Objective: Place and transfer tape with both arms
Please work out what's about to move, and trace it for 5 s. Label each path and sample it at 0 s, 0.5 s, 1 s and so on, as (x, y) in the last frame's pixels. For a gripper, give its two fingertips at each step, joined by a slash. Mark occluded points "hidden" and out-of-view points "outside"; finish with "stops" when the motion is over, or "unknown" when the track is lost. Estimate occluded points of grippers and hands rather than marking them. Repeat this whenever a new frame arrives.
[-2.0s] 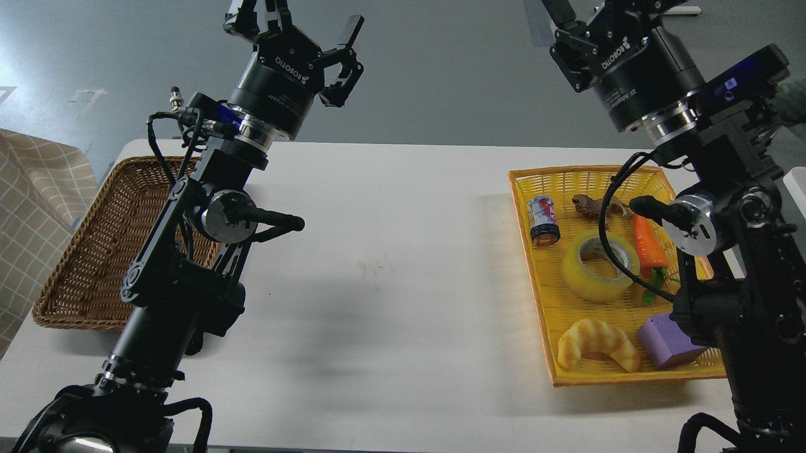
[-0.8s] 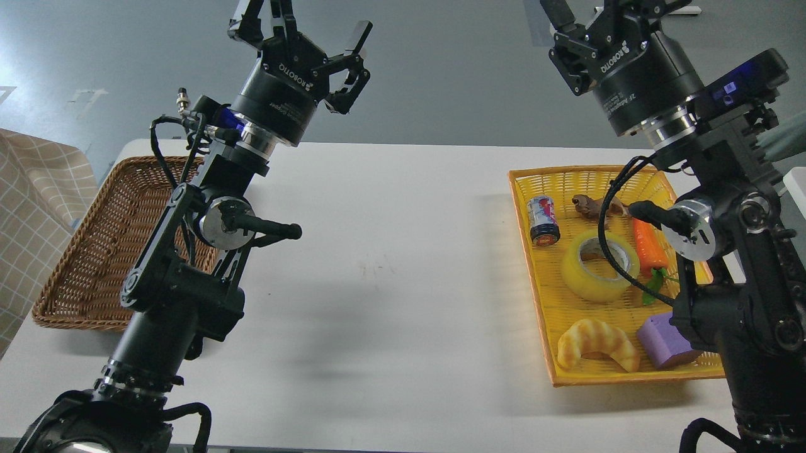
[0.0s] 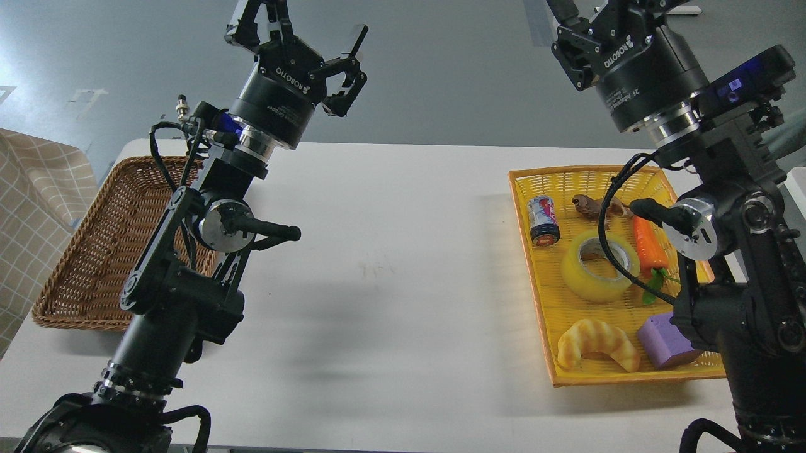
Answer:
robot's left gripper: outside/(357, 22) outside/(358, 22) outside/(357, 21) outside/(354, 23) outside/(349, 28) outside/(346, 33) outside/(346, 34) outside/(341, 33) outside/(338, 40) outside/(337, 43) outside/(333, 45)
robot's right gripper: outside outside outside (619, 93)/(665, 98) (633, 160)/(682, 164) (605, 202)/(652, 202) (602, 230)/(650, 229) (591, 250)/(637, 248) (591, 262)/(637, 258) (592, 258)/(636, 254) (606, 264)/(639, 262)

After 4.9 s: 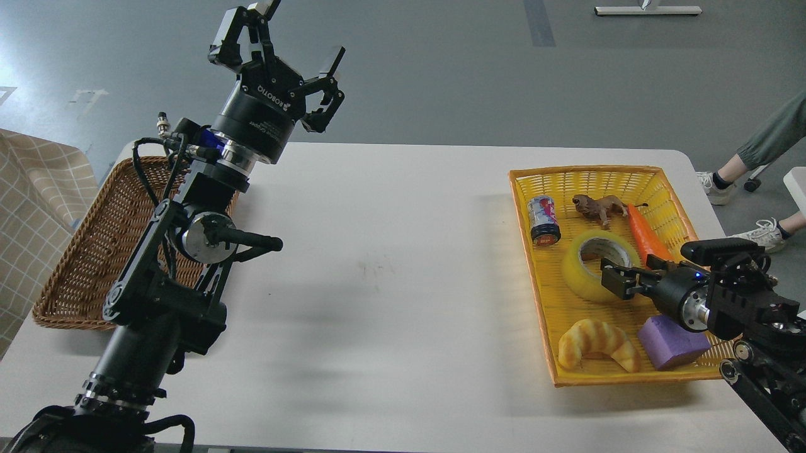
yellow tape roll: (602, 266) (597, 264) (591, 263) (577, 257) (516, 254) (454, 250) (421, 257) (421, 271) (422, 292) stops
robot's left gripper: outside/(335, 44) outside/(331, 45) outside/(326, 49) outside/(326, 50) outside/(330, 52) outside/(324, 49) stops
robot's right gripper: (602, 264)/(641, 261) (600, 262)/(620, 261) (603, 261)/(616, 260) (607, 245)/(621, 244) (586, 157)/(600, 156) (441, 203)/(453, 198) (430, 242)/(443, 236) (430, 256)/(443, 249) (424, 259)/(449, 247) (438, 149)/(482, 141) outside/(560, 34)

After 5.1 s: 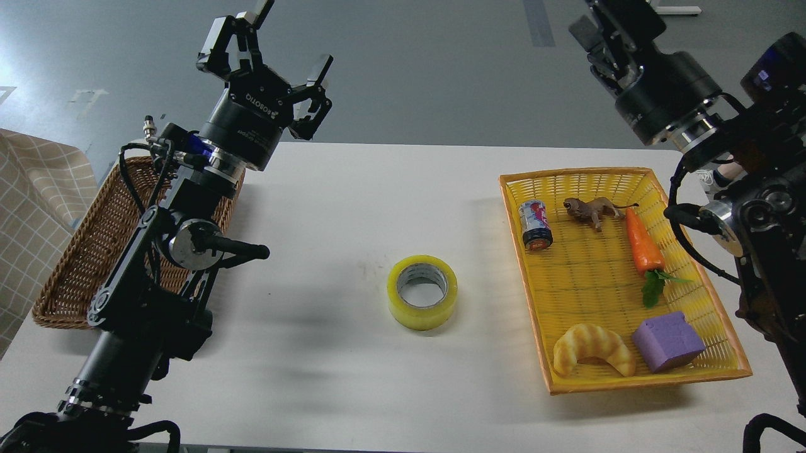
robot's left gripper: (267, 0)/(322, 52) outside/(329, 33) outside/(330, 18) (460, 174)/(418, 155) (463, 237)/(423, 215) (439, 248)/(400, 229) (433, 265)/(395, 245) (432, 272)/(395, 251) (416, 266)/(385, 249) (420, 270)/(389, 252) (423, 274)/(397, 258)
robot's right gripper: outside/(574, 20) outside outside outside outside outside outside outside/(640, 5) outside/(650, 10) outside/(647, 19) outside/(647, 20)

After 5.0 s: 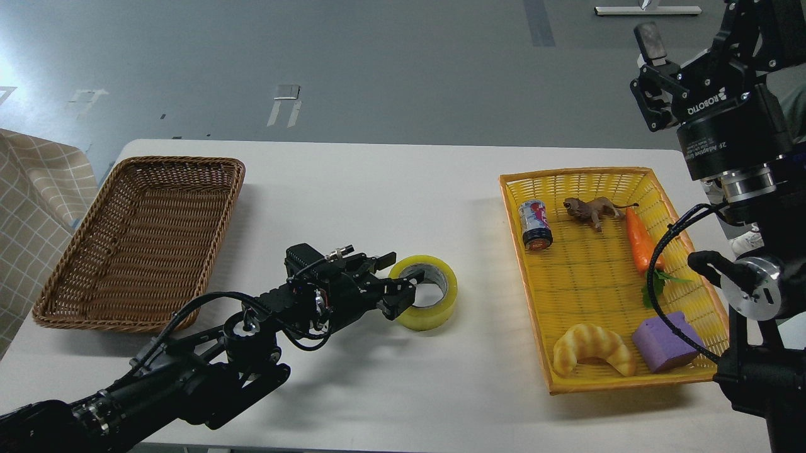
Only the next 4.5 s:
yellow tape roll: (422, 292) (421, 294) (419, 297) (346, 199) (247, 167) (180, 205) (131, 233) stops
robot's left gripper: (423, 275)/(397, 259) (411, 272)/(404, 267) (409, 271)/(405, 268) (363, 162)/(358, 158) (170, 121)/(164, 118) (111, 197)/(94, 191) (123, 207)/(70, 196) (186, 97)/(150, 109) outside outside
robot's right gripper: outside/(647, 20) outside/(647, 22) outside/(646, 33) outside/(641, 36) outside/(647, 42) outside/(641, 47) outside/(643, 48) outside/(642, 39) outside outside

